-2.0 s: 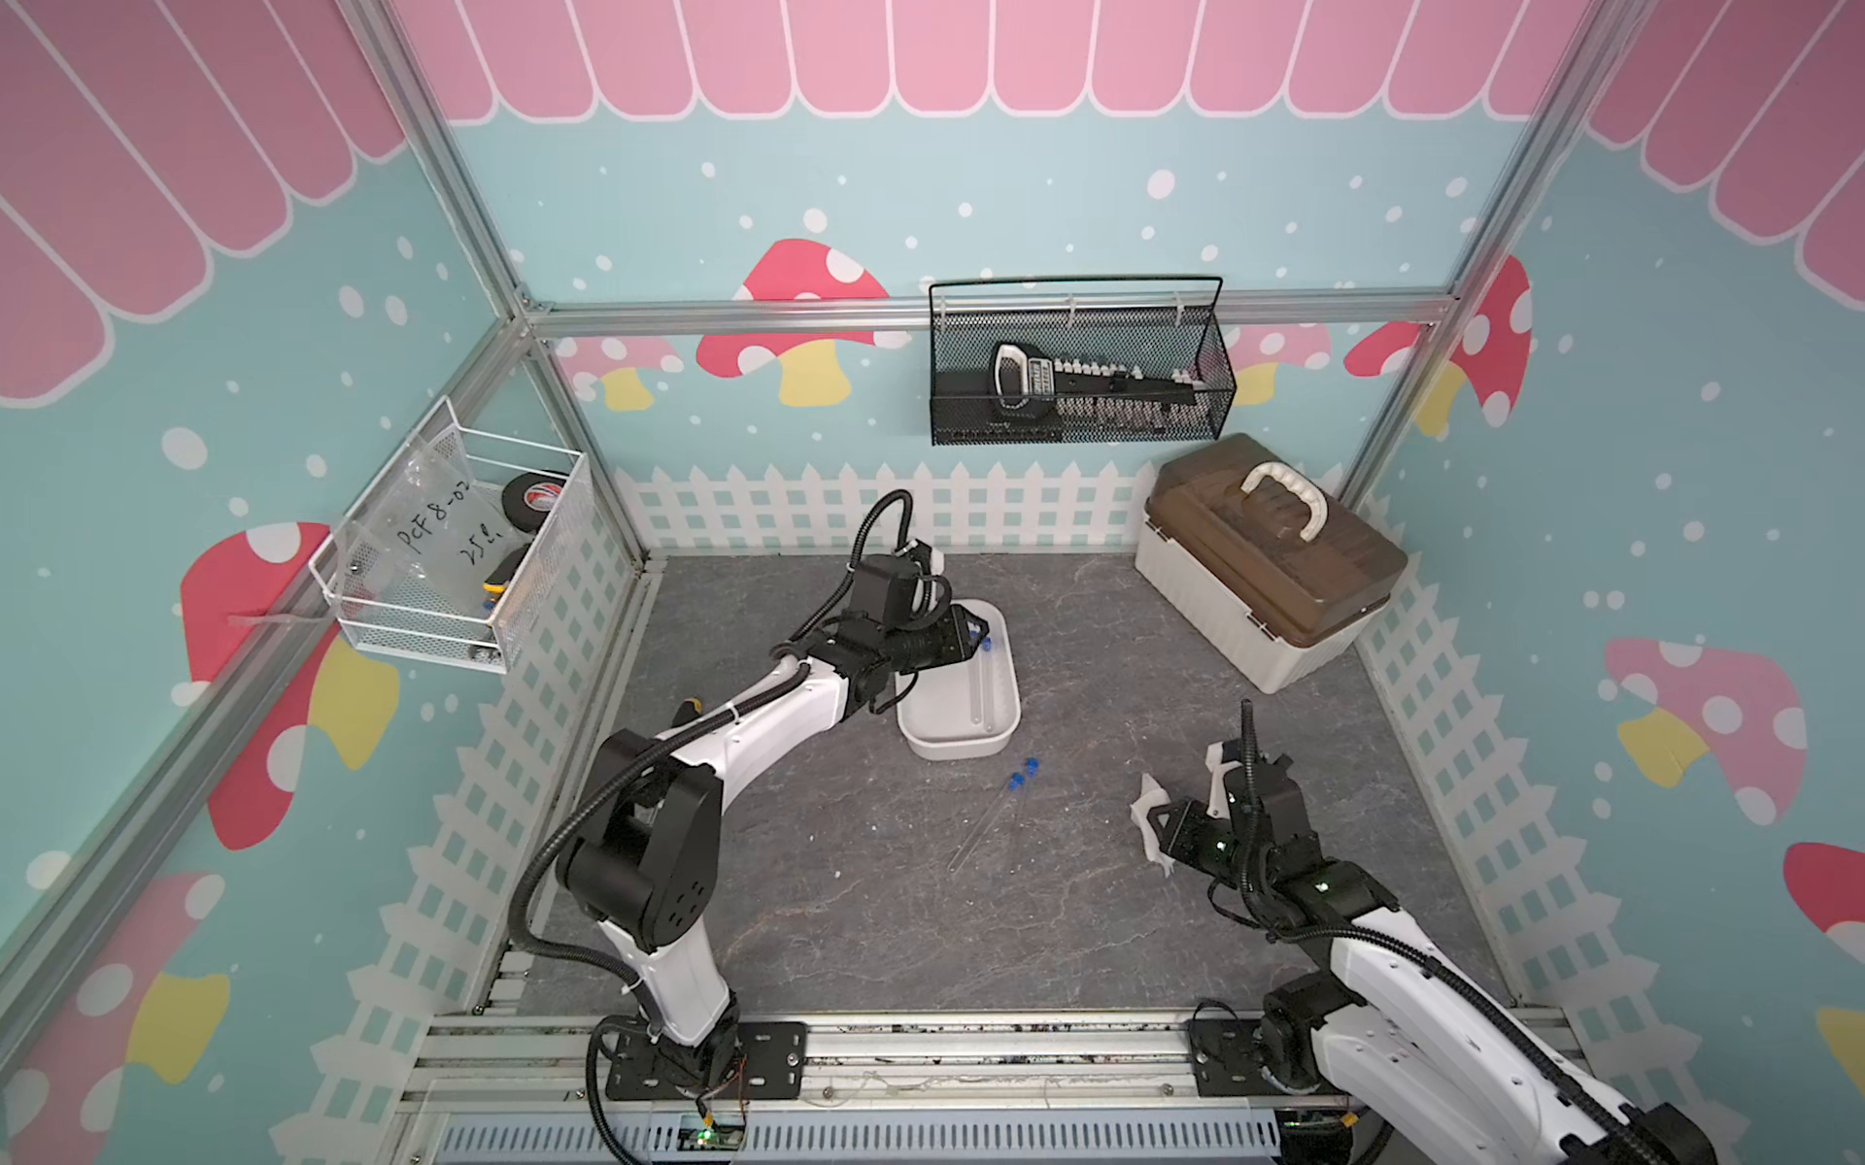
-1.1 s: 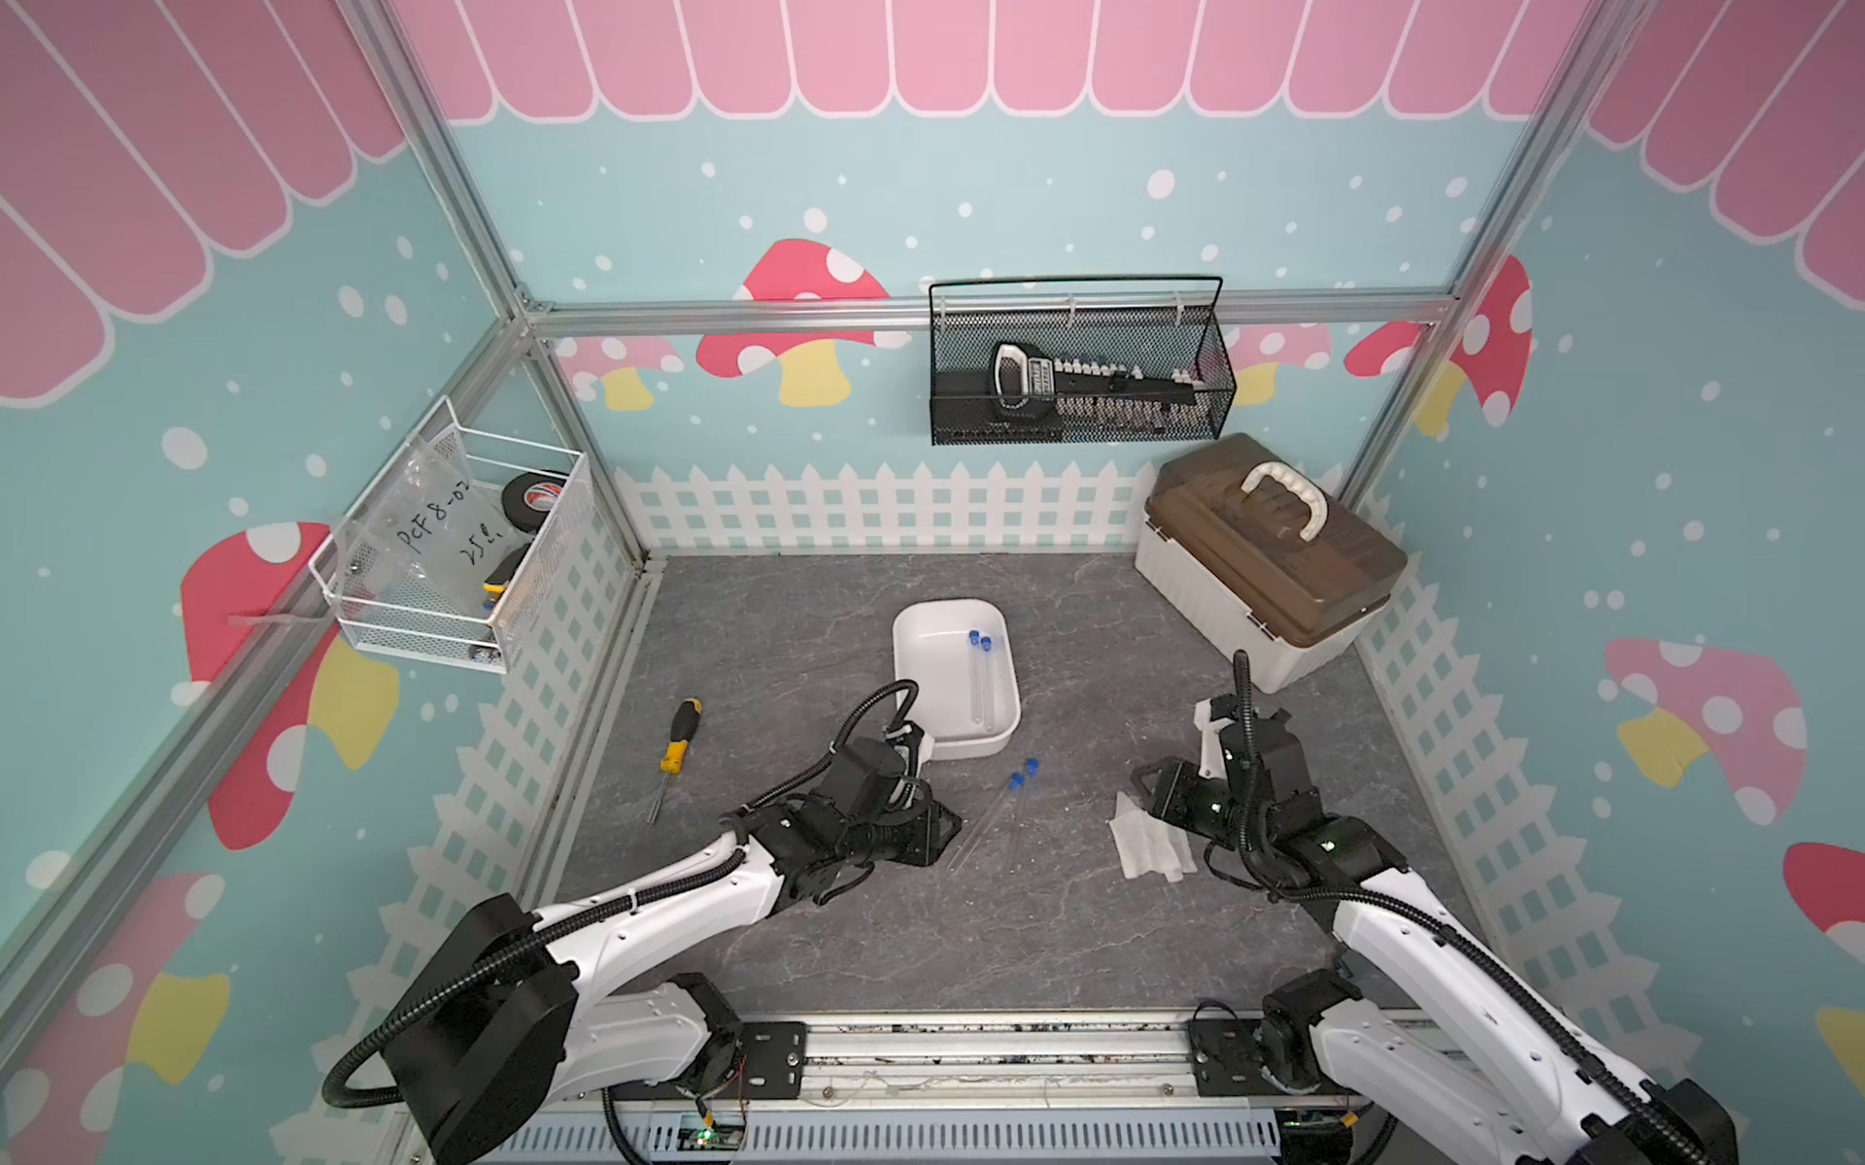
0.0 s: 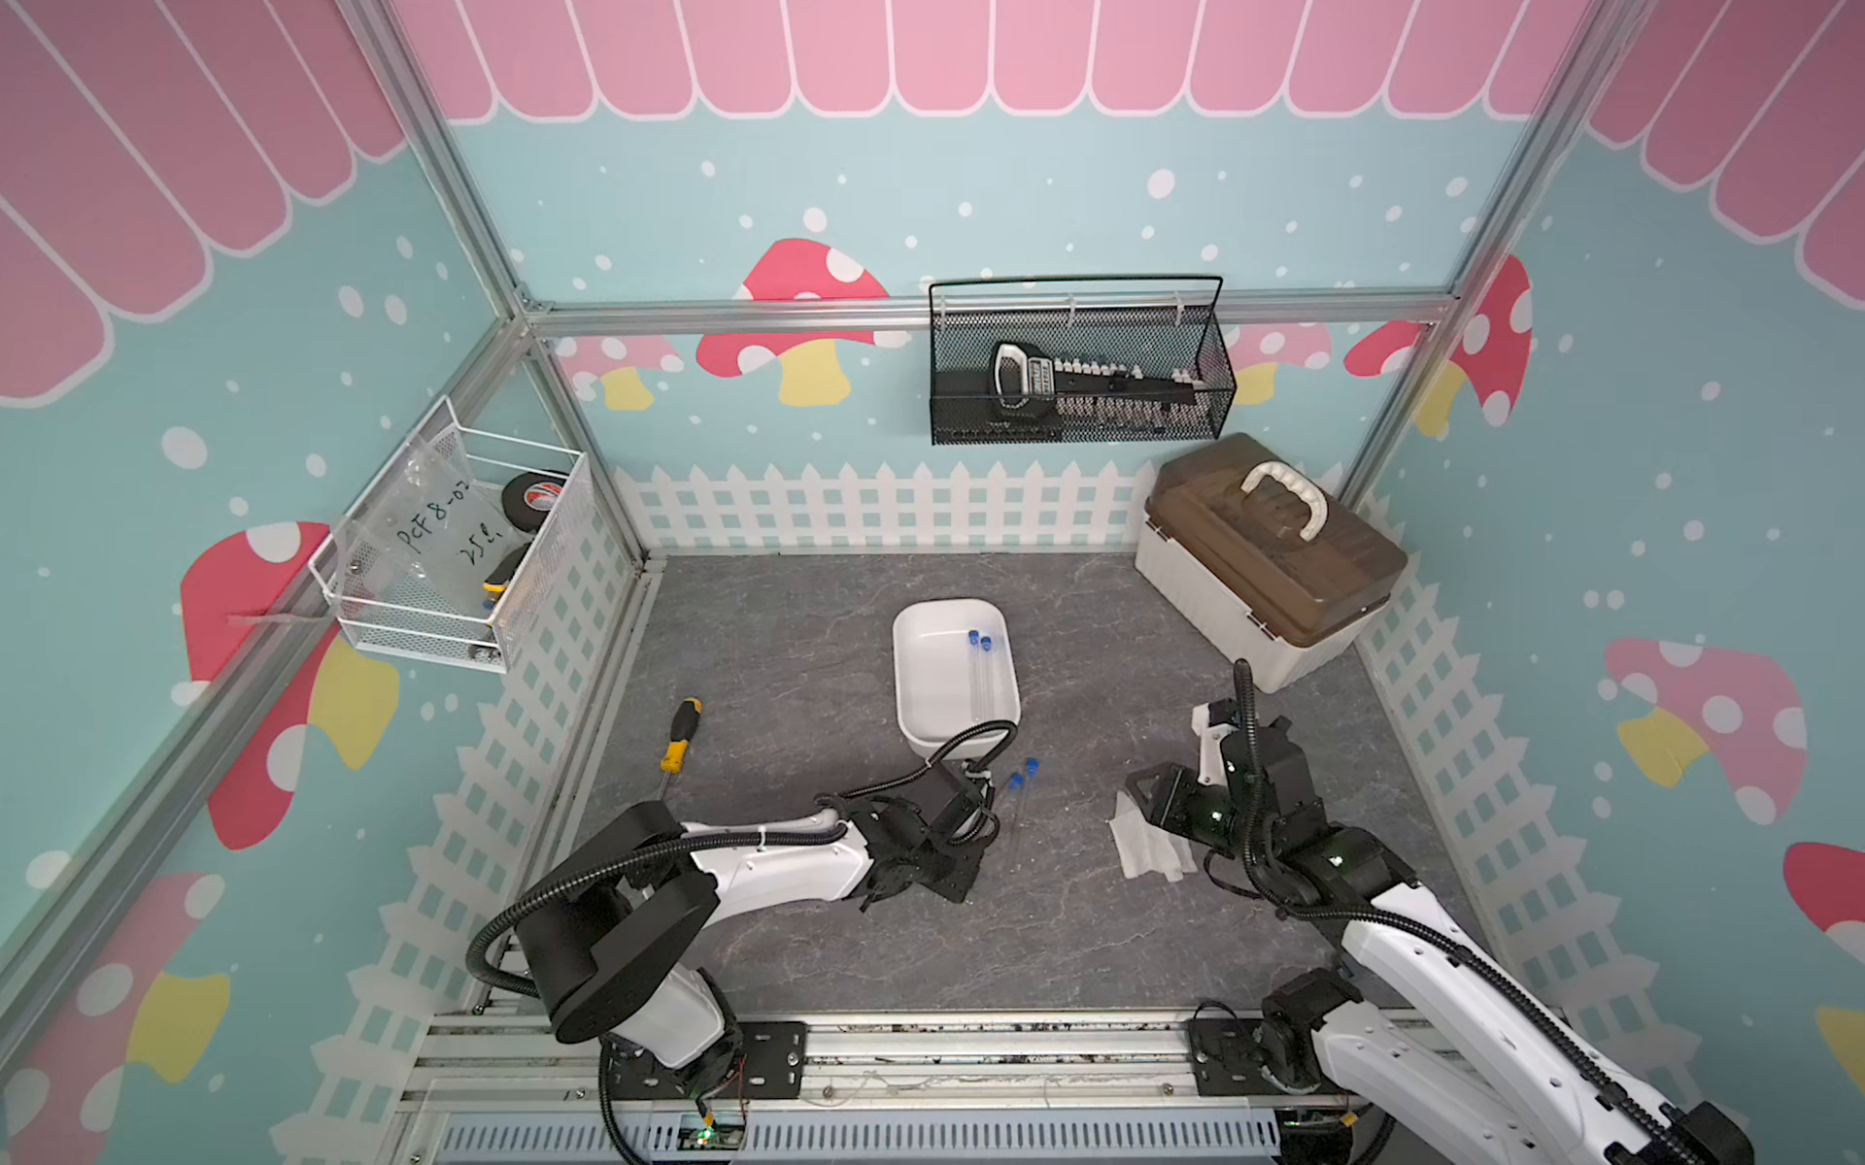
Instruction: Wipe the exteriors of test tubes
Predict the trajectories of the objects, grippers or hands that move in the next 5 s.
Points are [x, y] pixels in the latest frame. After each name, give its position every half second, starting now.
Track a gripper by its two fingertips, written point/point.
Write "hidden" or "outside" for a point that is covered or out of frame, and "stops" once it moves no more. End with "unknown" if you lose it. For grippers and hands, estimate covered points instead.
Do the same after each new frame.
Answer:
blue-capped test tube: [985, 815] [985, 815] [988, 807] [1000, 783] [1008, 769] [1014, 769] [1011, 766] [1010, 761] [1009, 755] [997, 755] [981, 762]
robot's left gripper: [958, 858]/[974, 867] [964, 857]/[972, 863] [967, 852]/[973, 855] [982, 829]/[989, 832] [985, 825]/[993, 828] [988, 823]/[995, 826] [989, 822]/[997, 825] [984, 826]/[1006, 835] [994, 821]/[1007, 826] [986, 824]/[993, 826] [974, 821]/[981, 823]
robot's right gripper: [1129, 779]/[1150, 787] [1132, 783]/[1153, 791] [1100, 785]/[1119, 793] [1050, 772]/[1067, 778] [1021, 747]/[1038, 753] [1010, 745]/[1027, 751] [1006, 733]/[1017, 737] [1002, 723]/[1007, 726] [1006, 719]/[1011, 722] [1014, 726]/[1037, 735] [1113, 804]/[1143, 809]

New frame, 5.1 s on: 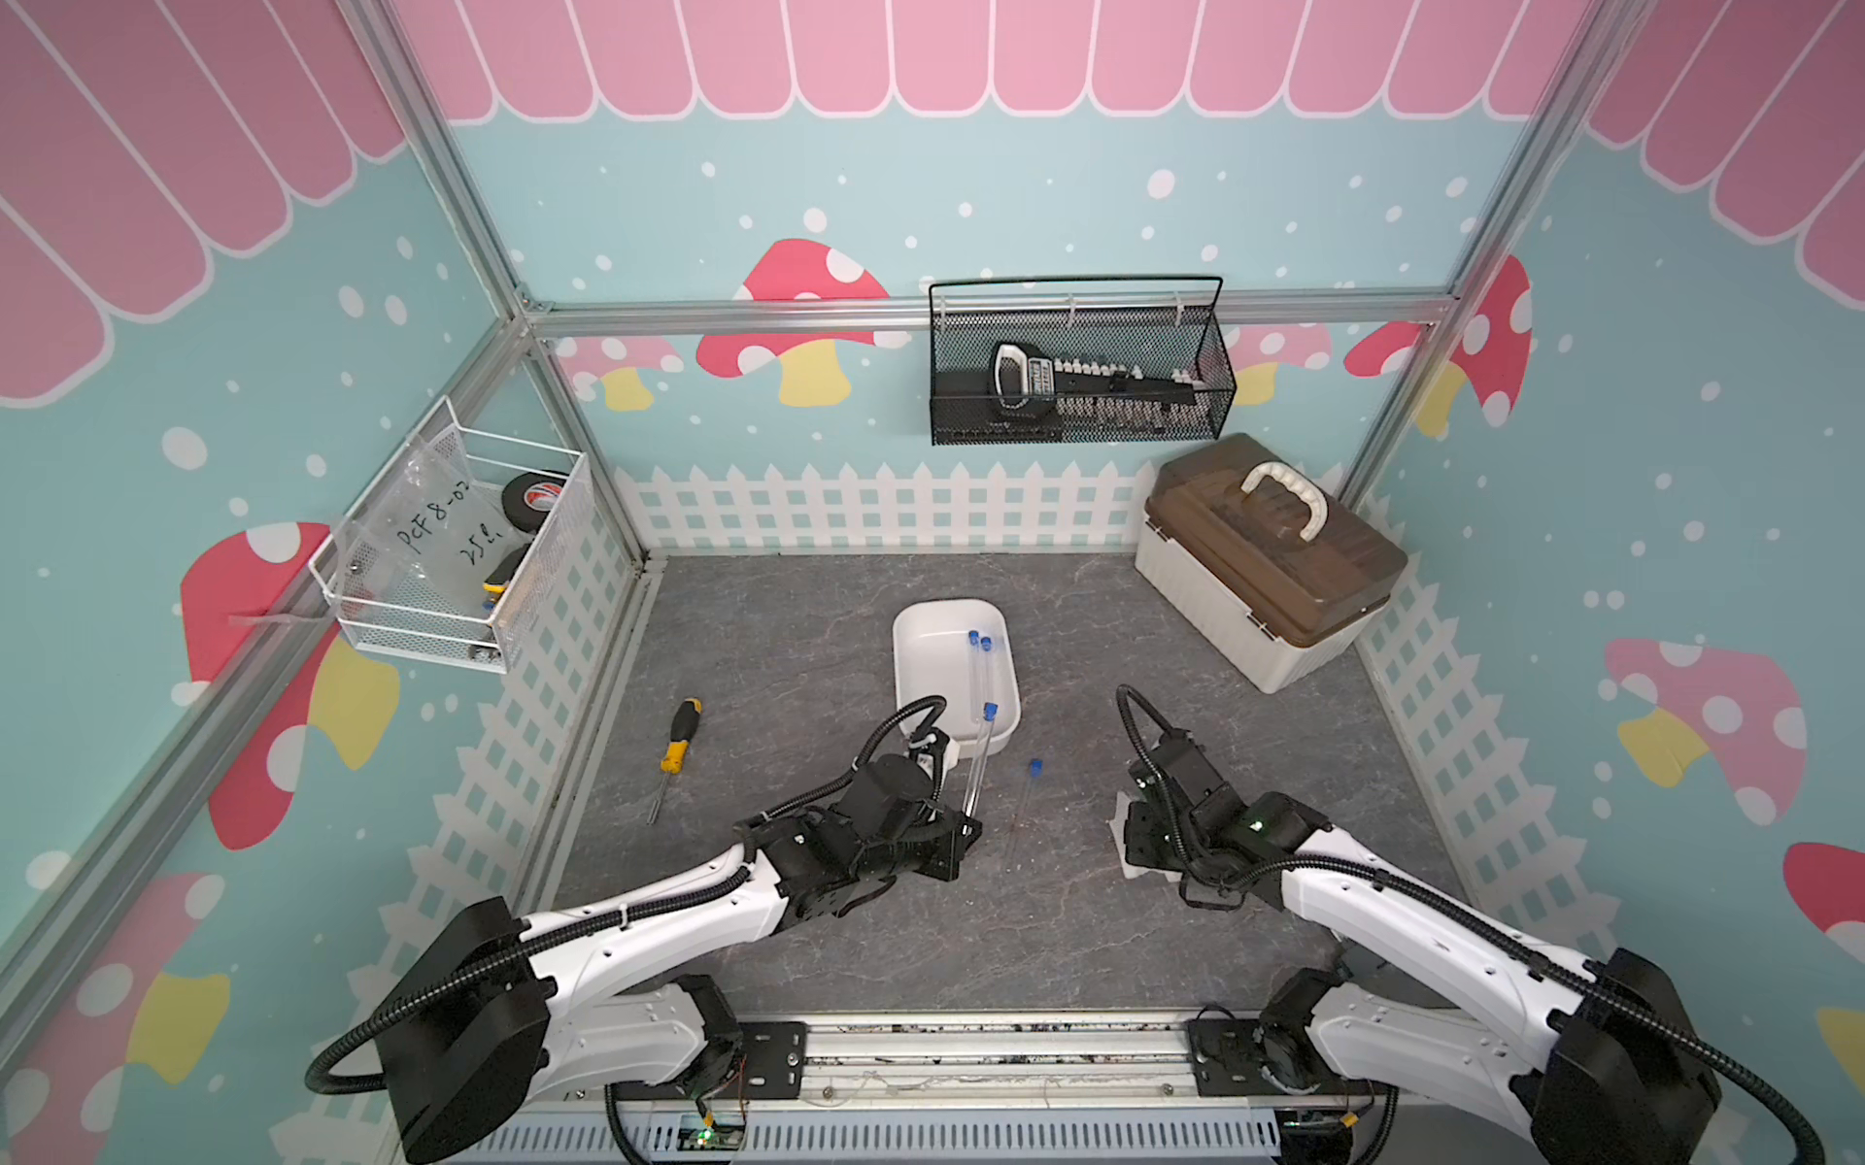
blue-capped test tube: [979, 763] [982, 760] [986, 753] [1008, 734] [1008, 734] [1002, 734] stops
white wiping cloth: [1151, 839] [1139, 833] [1094, 747] [1034, 681] [1020, 712] [1014, 728] [992, 701] [1008, 734] [1007, 748] stops
robot's left gripper: [971, 826]/[978, 828] [974, 824]/[981, 825] [979, 818]/[986, 820] [1000, 803]/[1007, 804] stops
robot's right gripper: [1126, 831]/[1156, 835] [1147, 852]/[1150, 852] [1104, 753]/[1106, 753] [1034, 684]/[1035, 684] [1026, 719]/[1028, 719] [1025, 730]/[1026, 730] [997, 708]/[999, 709] [1036, 739]/[1038, 739] [1031, 760]/[1034, 761] [1004, 743]/[1021, 746] [996, 746]/[1019, 749]

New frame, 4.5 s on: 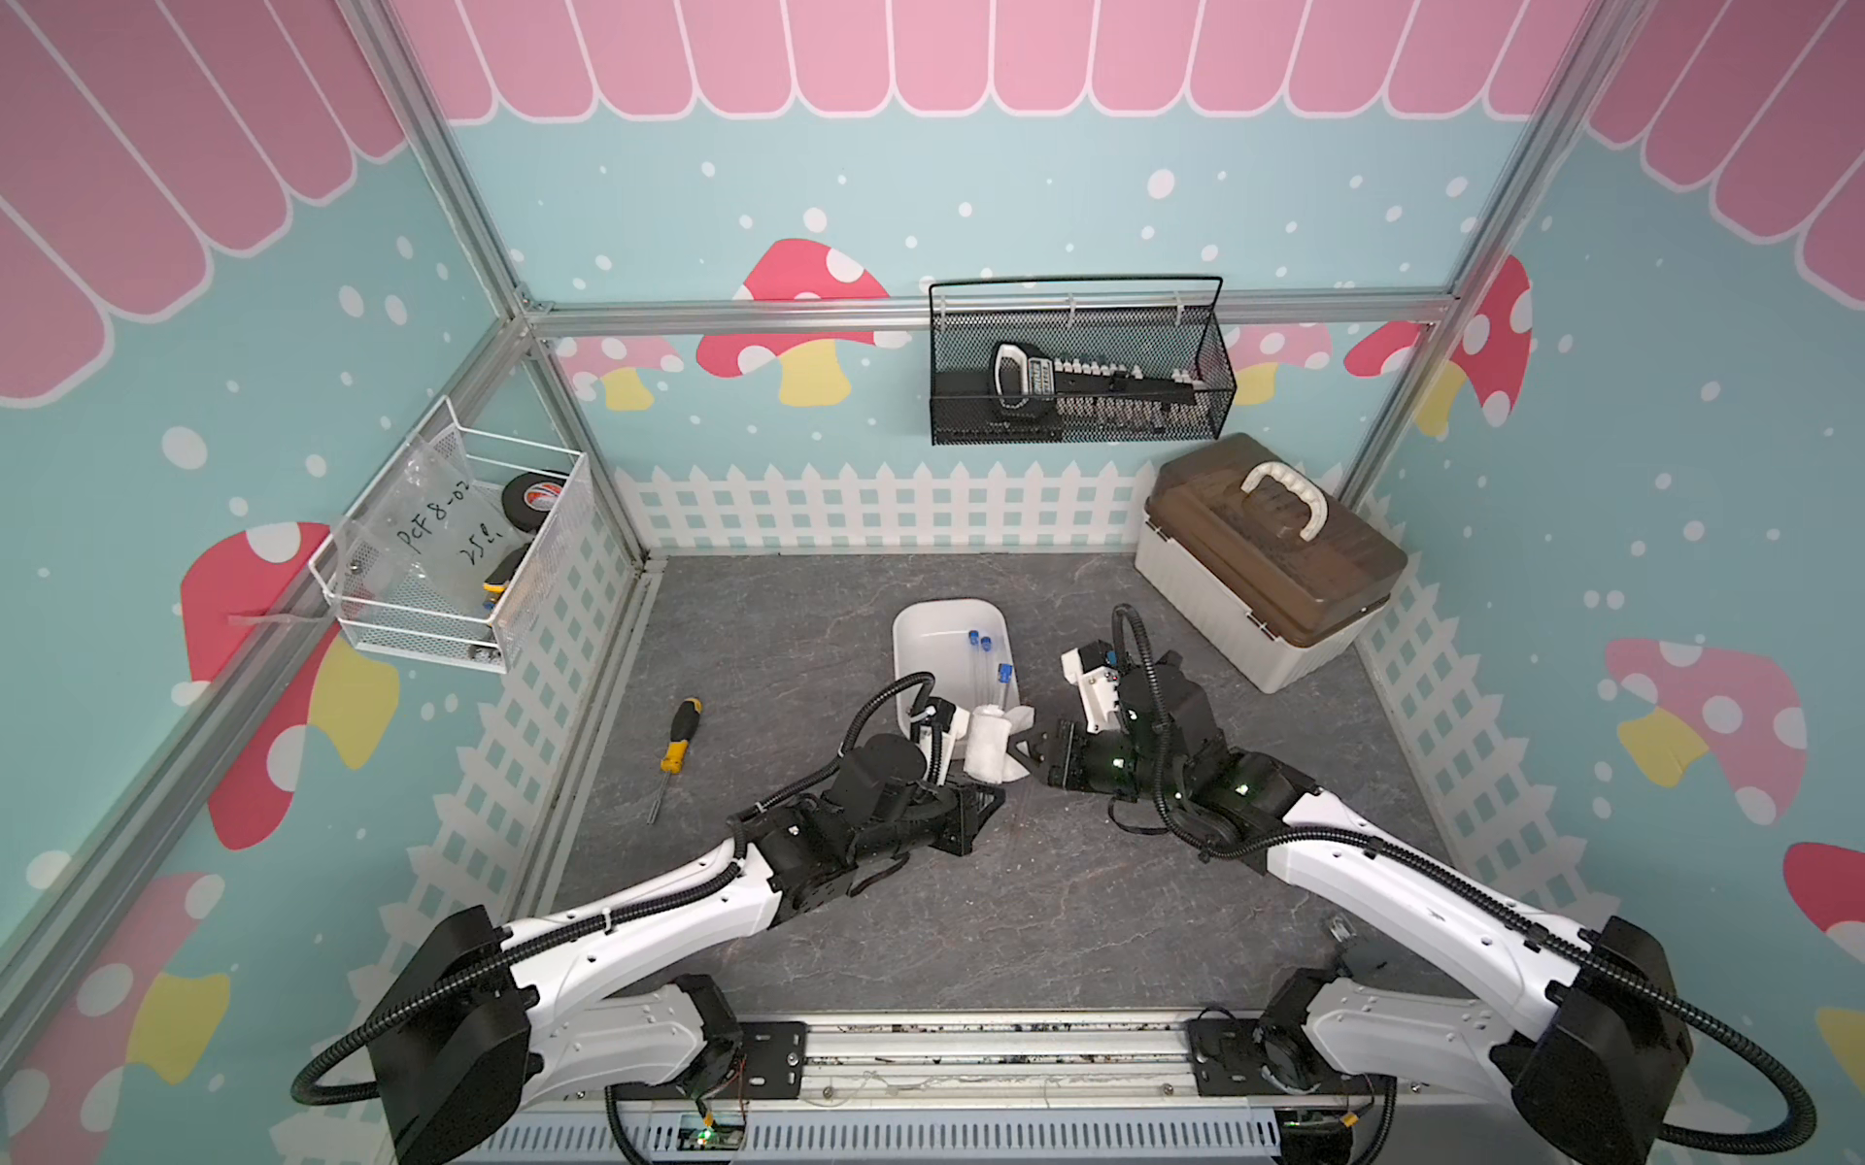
white wiping cloth: [997, 743] [995, 741] [994, 740] [990, 731] [989, 706] [989, 682] [985, 685] [982, 687] stops
robot's right gripper: [1006, 743]/[1022, 745] [997, 745]/[1019, 748] [983, 752]/[1004, 755] [977, 748]/[987, 749] [980, 696]/[990, 698] [974, 714]/[985, 716] [968, 759]/[979, 760] [968, 694]/[978, 696] [960, 749]/[972, 749] [961, 746]/[972, 747] [966, 684]/[977, 686]

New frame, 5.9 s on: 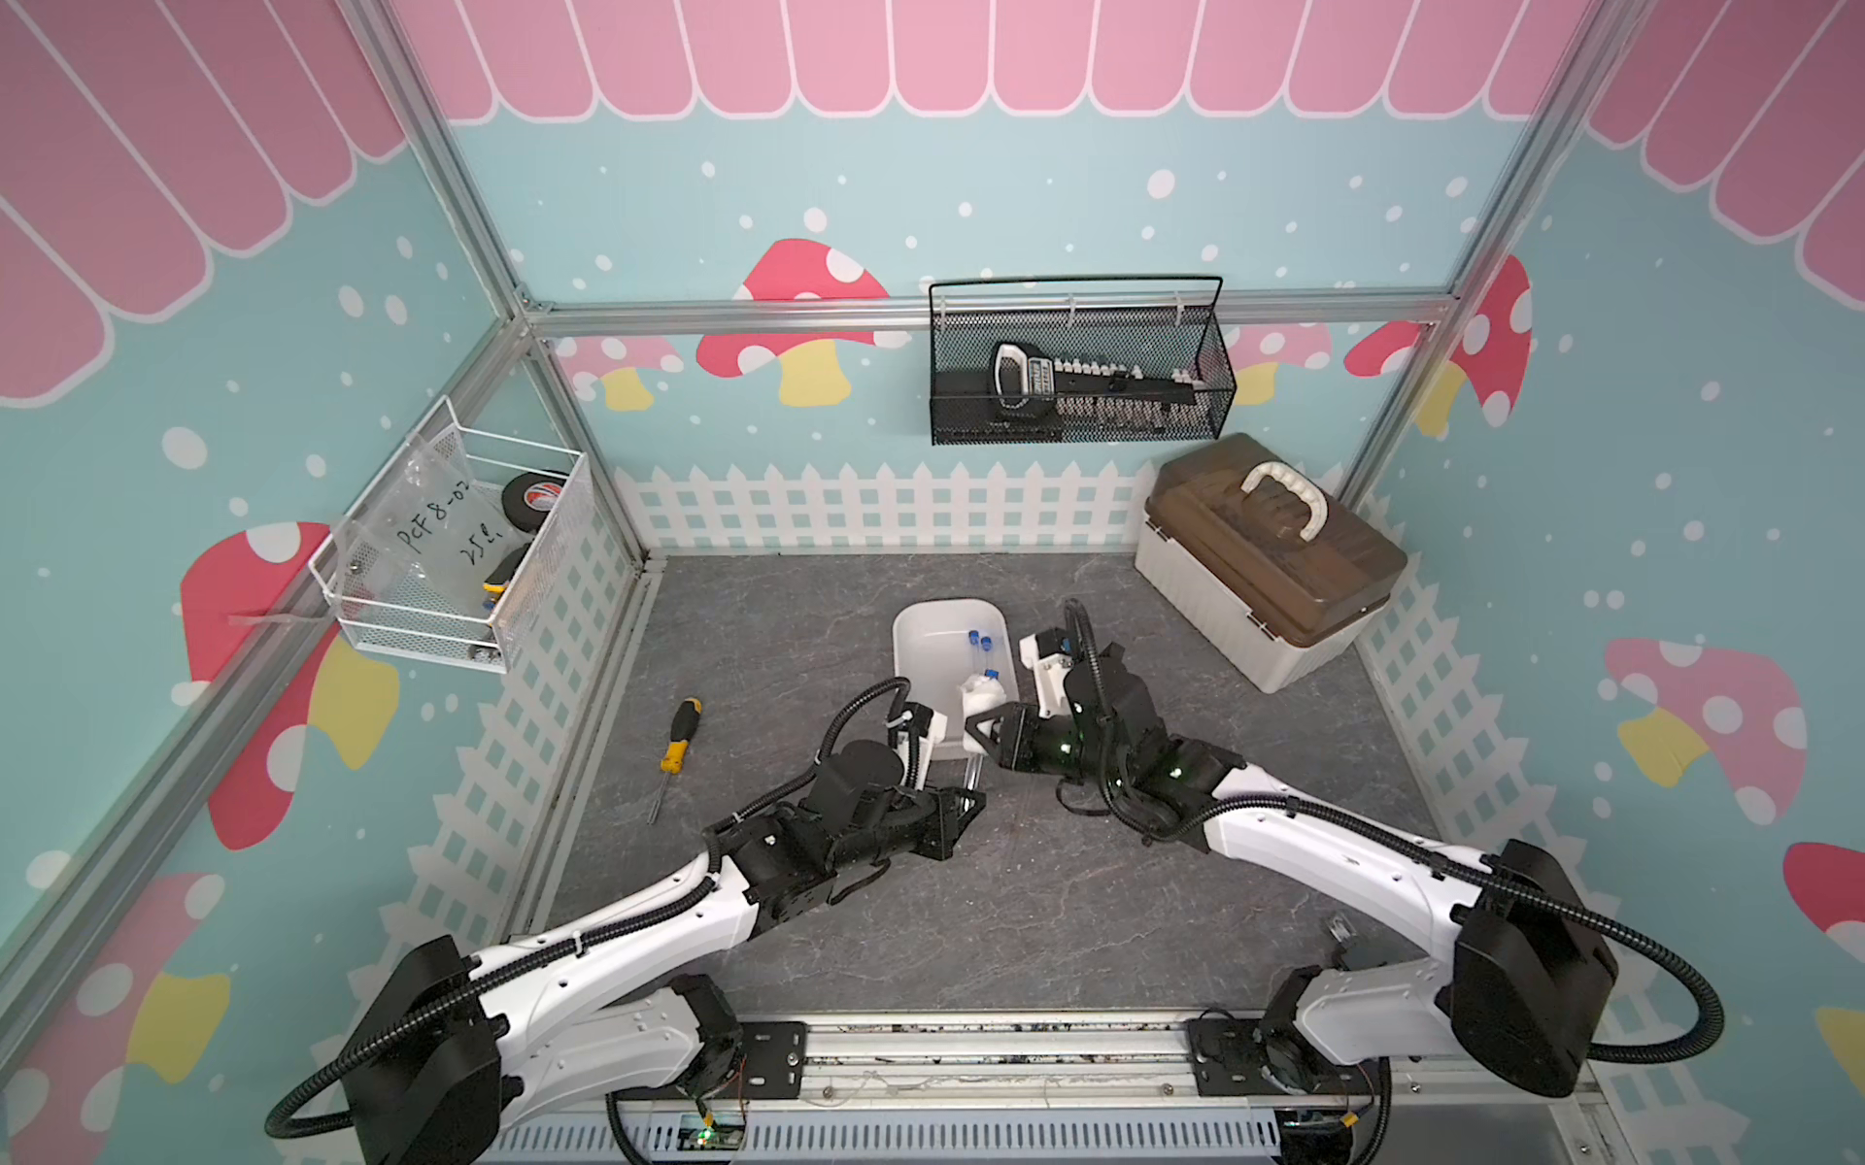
blue-capped test tube: [976, 737] [985, 739] [985, 741] [983, 741] [985, 734] [985, 734] [981, 730] [972, 716] [970, 699] [975, 686] [963, 676]
white wiping cloth: [982, 708] [997, 683] [994, 701] [986, 725] [1010, 657] [1045, 626] [1079, 668] [1114, 770] [1116, 807] stops
robot's left gripper: [975, 799]/[982, 800] [973, 789]/[980, 790] [976, 813]/[983, 814] [977, 803]/[984, 805] [974, 788]/[981, 790] [969, 793]/[976, 795] [968, 793]/[974, 794] [959, 771]/[966, 772] [960, 759]/[967, 760] [966, 744]/[973, 746] [960, 738]/[967, 739]
robot's right gripper: [970, 721]/[981, 723] [979, 670]/[990, 672] [972, 744]/[983, 745] [973, 743]/[984, 744] [994, 667]/[1005, 670] [1028, 637]/[1039, 641] [1069, 659]/[1080, 662] [1107, 801]/[1119, 805] [1103, 818]/[1116, 822] stops

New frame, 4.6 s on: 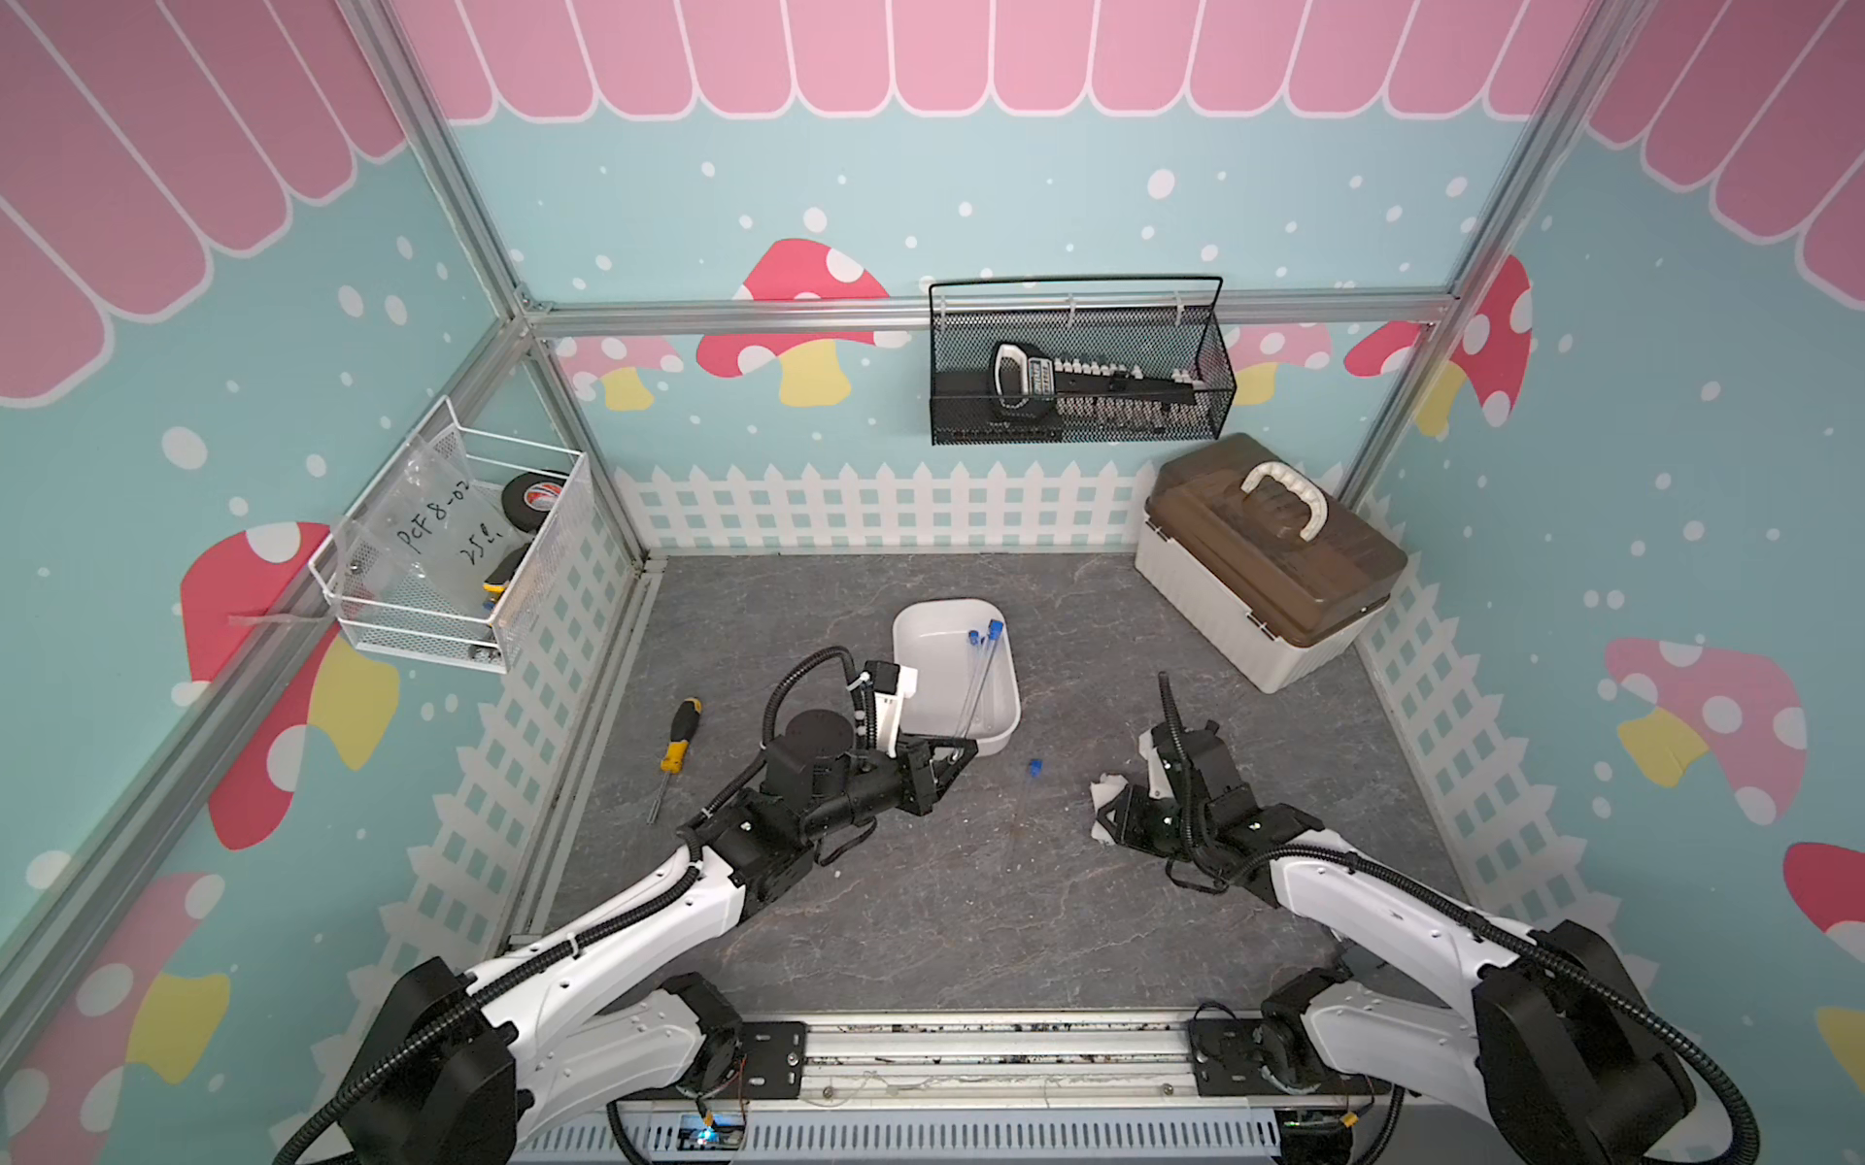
blue-capped test tube: [976, 684] [960, 675] [949, 654] [947, 651] [951, 657] [955, 671] [956, 676] [944, 680] [925, 684] stops
robot's left gripper: [968, 745]/[975, 746] [957, 738]/[964, 738] [952, 703]/[960, 701] [957, 688]/[964, 685] [963, 684]/[971, 680] [958, 697]/[966, 693] [957, 697]/[965, 693] [954, 697]/[967, 692] [951, 673]/[966, 668] [940, 647]/[959, 647] [900, 777]/[918, 778]

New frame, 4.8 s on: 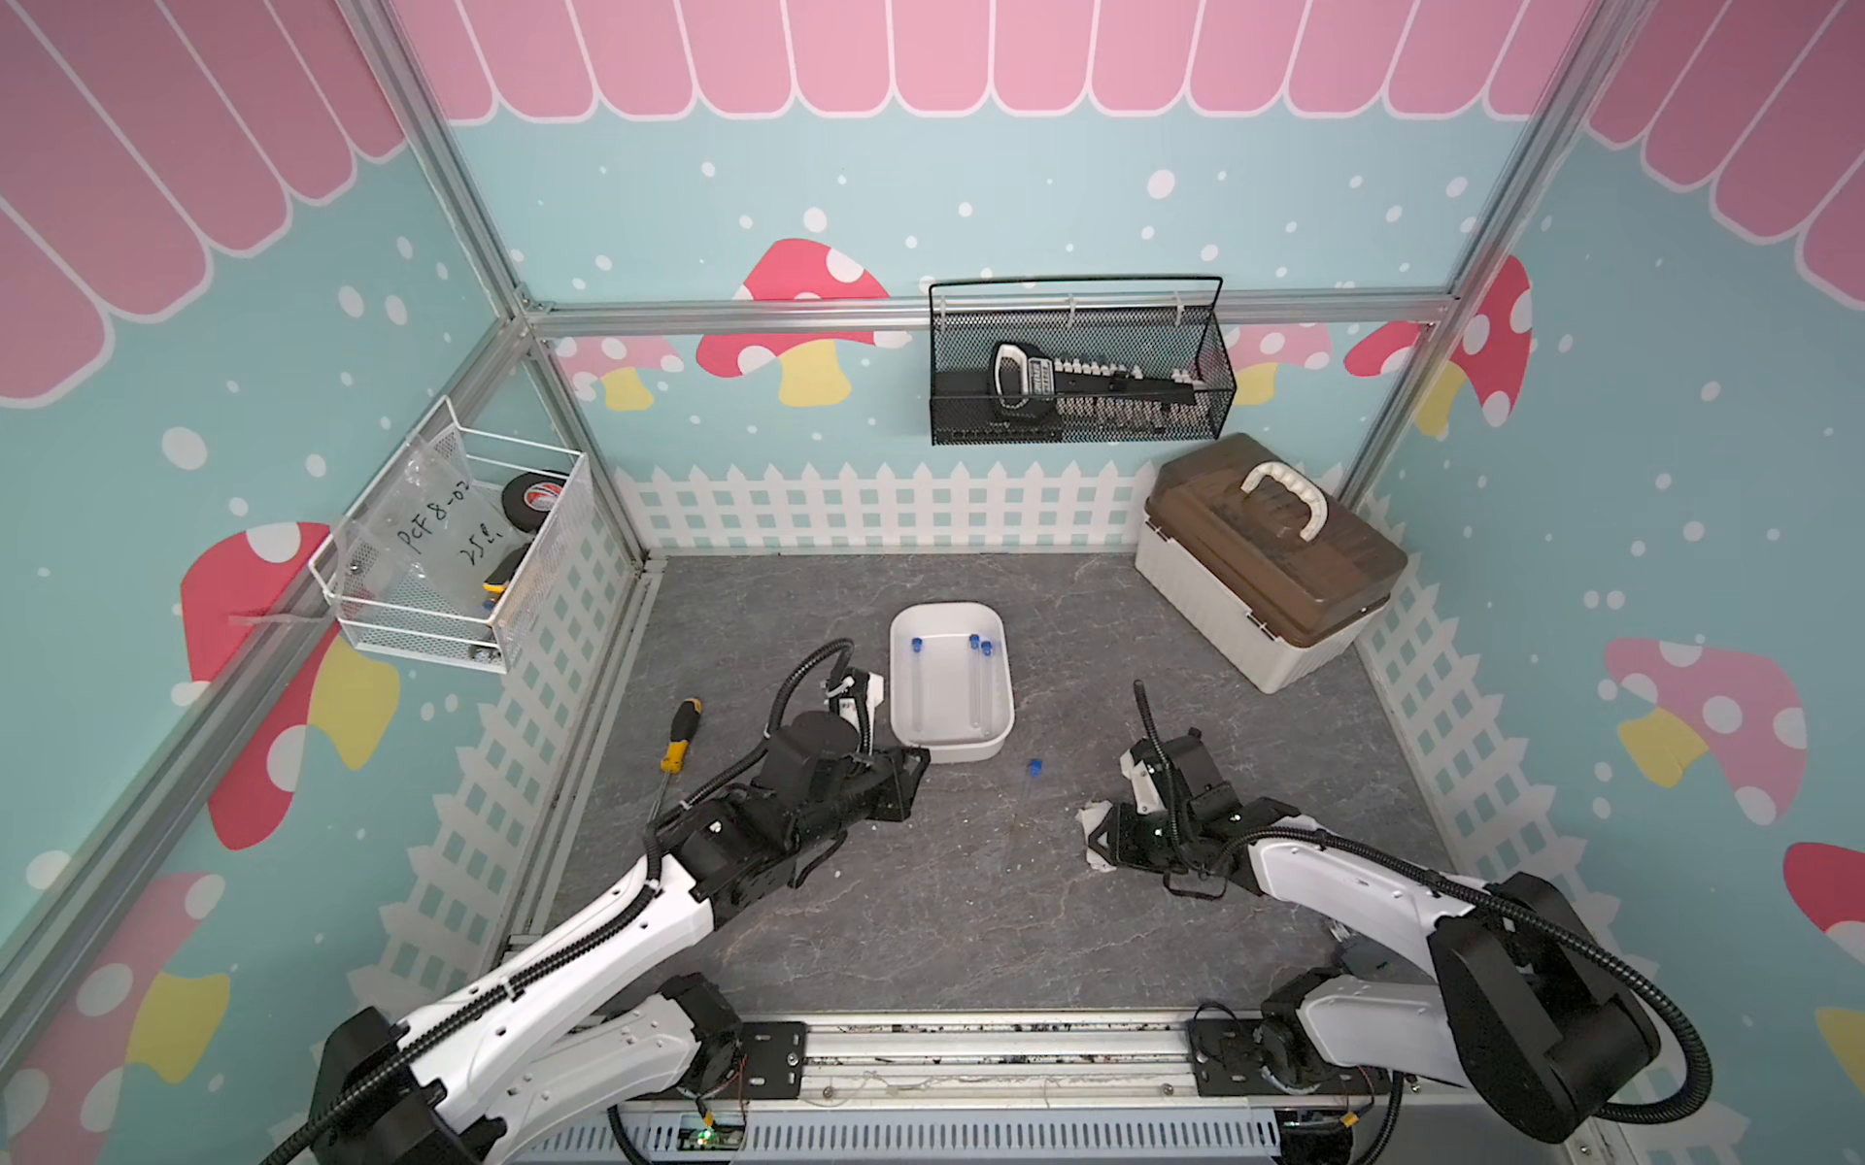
blue-capped test tube: [1020, 807] [1020, 807] [1020, 807] [1020, 807] [1020, 807] [1021, 807] [1020, 800] [1013, 782] [1007, 775] [1000, 769] [988, 761]
robot's left gripper: [909, 754]/[928, 754] [905, 804]/[926, 805] [931, 834]/[951, 835] [916, 845]/[936, 846] [908, 854]/[928, 856] [910, 855]/[930, 858] [931, 861]/[951, 866] [993, 866]/[1011, 876] [1021, 844]/[1034, 852] [1009, 838]/[1015, 840] [997, 825]/[1002, 826]
robot's right gripper: [1089, 841]/[1108, 845] [1107, 784]/[1137, 788] [1046, 782]/[1071, 783] [1023, 778]/[1044, 781] [1022, 777]/[1038, 779] [1028, 781]/[1036, 782] [1026, 769]/[1033, 771] [1012, 741]/[1018, 742] [998, 733]/[1003, 735] stops

